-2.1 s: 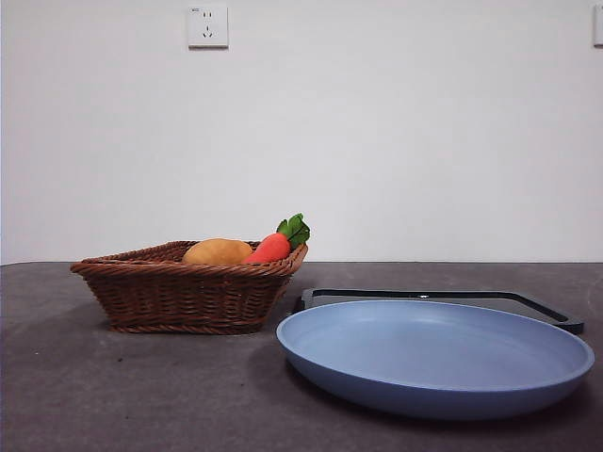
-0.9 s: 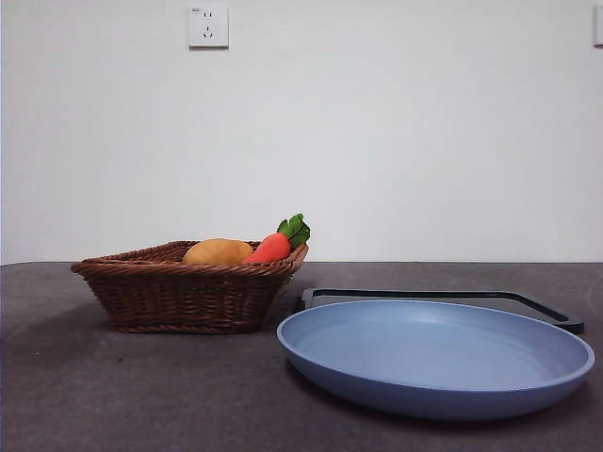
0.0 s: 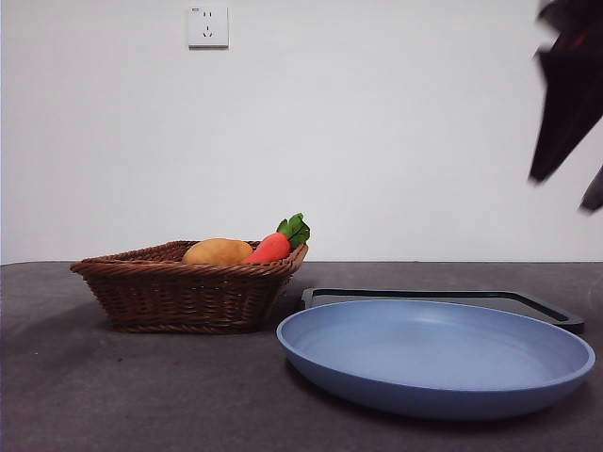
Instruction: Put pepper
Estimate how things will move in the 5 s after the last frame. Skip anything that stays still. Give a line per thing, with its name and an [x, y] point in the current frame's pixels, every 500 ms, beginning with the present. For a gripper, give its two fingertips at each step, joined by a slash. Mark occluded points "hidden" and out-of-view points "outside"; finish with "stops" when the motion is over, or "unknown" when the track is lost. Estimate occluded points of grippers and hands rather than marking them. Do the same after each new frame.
blue plate: [435, 357] [435, 357] [437, 350] [483, 170] [515, 86] [507, 78] [508, 78] [506, 85] [478, 122] [394, 211] [370, 217]
green pepper: hidden hidden hidden hidden hidden hidden hidden hidden [215, 185] [290, 129] [337, 203]
left gripper: outside outside outside [84, 109]/[133, 77] [148, 237]/[203, 225] [154, 279]/[207, 269] [167, 293]/[201, 287] [175, 257]/[199, 254] [193, 185]/[223, 183] [258, 132]/[297, 128] [306, 203]/[345, 201]
right gripper: [534, 181]/[585, 208] [499, 327]/[550, 331] [521, 334]/[532, 334] [559, 169]/[569, 171] outside outside outside outside outside [487, 205]/[497, 209] [467, 213]/[476, 216]

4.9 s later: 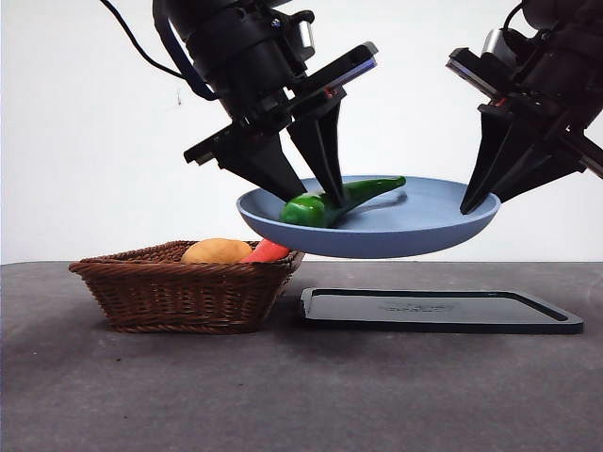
blue plate: [368, 216] [373, 220] [432, 202] [440, 279] [440, 293] stops
green pepper: [335, 202] [341, 205] [408, 194] [422, 271] [425, 283] stops
left gripper: [304, 205]/[339, 204] [311, 198]/[361, 191] outside outside outside outside outside outside outside outside outside
right gripper: [464, 212]/[474, 215] [472, 217]/[481, 219] [519, 205]/[528, 209] [519, 286]/[527, 289] [519, 270]/[534, 279] [532, 148]/[558, 162] outside outside outside outside outside

